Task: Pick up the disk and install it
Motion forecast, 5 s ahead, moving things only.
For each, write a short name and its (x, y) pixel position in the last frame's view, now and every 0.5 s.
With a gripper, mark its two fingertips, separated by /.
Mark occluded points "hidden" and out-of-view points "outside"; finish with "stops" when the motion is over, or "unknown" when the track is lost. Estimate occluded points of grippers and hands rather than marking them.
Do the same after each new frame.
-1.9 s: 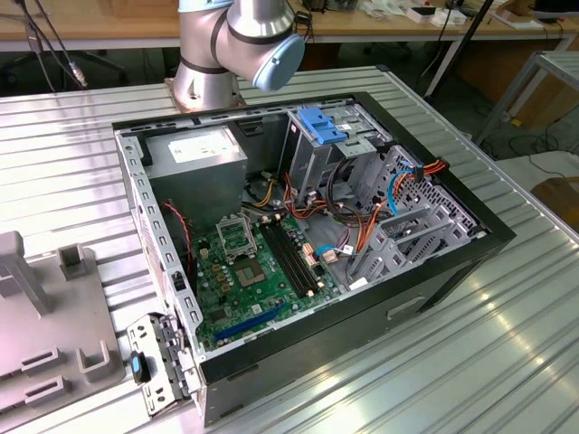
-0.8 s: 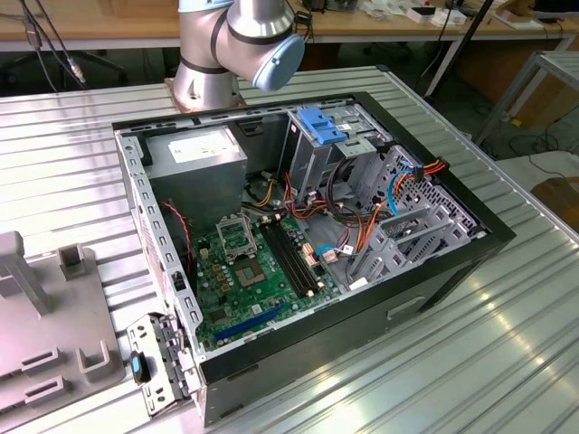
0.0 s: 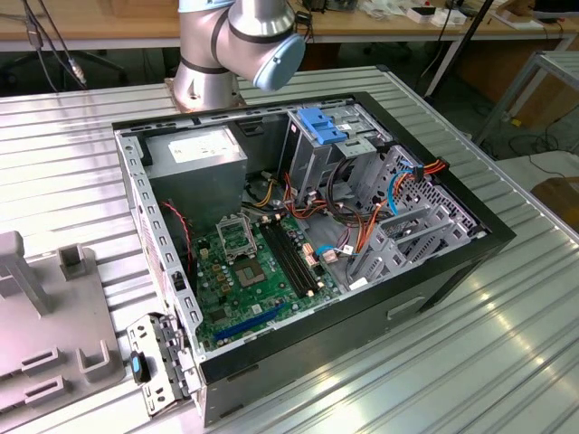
hard disk in blue caddy: hidden hidden hidden hidden hidden (4, 118) (10, 102) (14, 90) (19, 77) (25, 71) (32, 69)

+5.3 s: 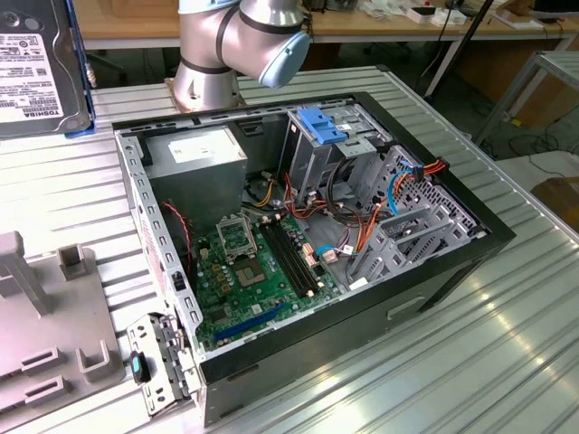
hard disk in blue caddy: (37, 68) (44, 66) (51, 63) (59, 63) (86, 63) (126, 61) (166, 60) (203, 60) (218, 65) (230, 71) (246, 76)
gripper: outside outside outside outside outside/(28, 12) (77, 1)/(84, 17) (133, 8)/(141, 24) (175, 10)/(184, 25) (194, 21)/(205, 36) (203, 32)/(213, 47) (225, 37)/(236, 52)

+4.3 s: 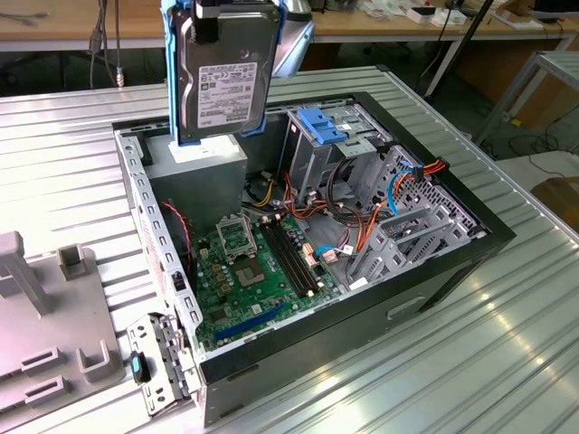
hard disk in blue caddy: (223, 70) (240, 74) (253, 79) (265, 90) (275, 98) (278, 100) (279, 100) (280, 101) (287, 107) (305, 116) (327, 115)
gripper: (200, 28)/(210, 43) (214, 35)/(225, 51) (231, 40)/(242, 55) (241, 53)/(253, 69) (257, 62)/(269, 77) (259, 63)/(271, 78) (259, 63)/(271, 78) (260, 63)/(271, 78) (264, 67)/(277, 83) (285, 80)/(298, 96) (311, 79)/(325, 95)

